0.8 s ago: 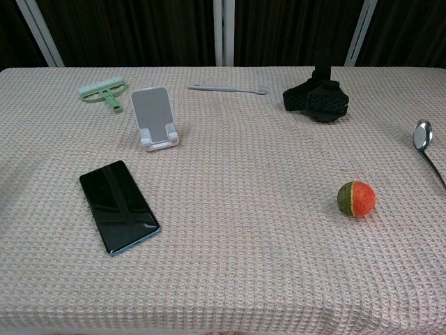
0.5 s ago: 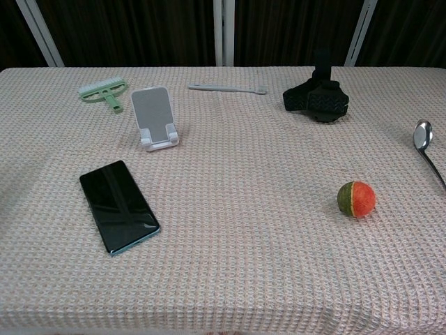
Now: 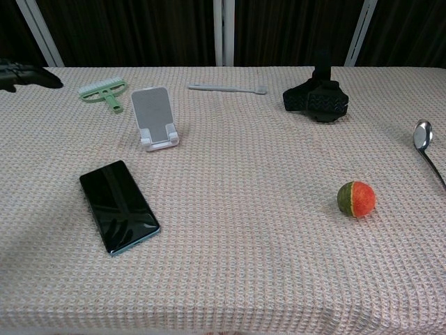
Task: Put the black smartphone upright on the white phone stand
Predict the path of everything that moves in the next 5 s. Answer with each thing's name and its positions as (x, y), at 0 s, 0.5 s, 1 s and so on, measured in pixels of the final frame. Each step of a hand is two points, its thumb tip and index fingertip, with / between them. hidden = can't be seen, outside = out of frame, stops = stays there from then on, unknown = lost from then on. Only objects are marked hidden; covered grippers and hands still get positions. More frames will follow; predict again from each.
black smartphone: (118, 206) (118, 206) (118, 206) (118, 206) (113, 208) (112, 191) (106, 133) (106, 78) (137, 66) (151, 80) (153, 82)
silver five-fingered robot hand: (0, 140)/(62, 86) (67, 207)/(146, 157) (75, 214)/(153, 172) (78, 215)/(149, 182) (78, 213)/(137, 186) (81, 196)/(133, 166) (71, 134)/(126, 106) (72, 72)/(129, 60) (107, 56)/(164, 57) (125, 68)/(181, 75) (128, 71)/(181, 76)

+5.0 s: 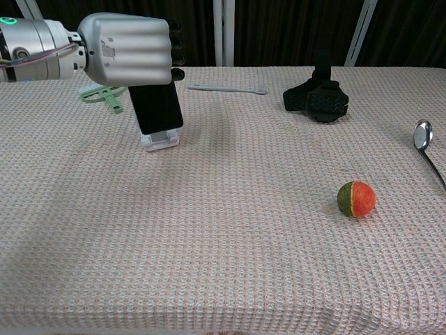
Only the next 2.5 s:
black smartphone: (153, 82) (156, 89) (152, 92) stops
silver five-fingered robot hand: (128, 71)/(181, 76) (130, 80)/(185, 85) (129, 86)/(181, 91) (124, 89)/(201, 96) (76, 89)/(151, 50) (41, 89)/(110, 14)

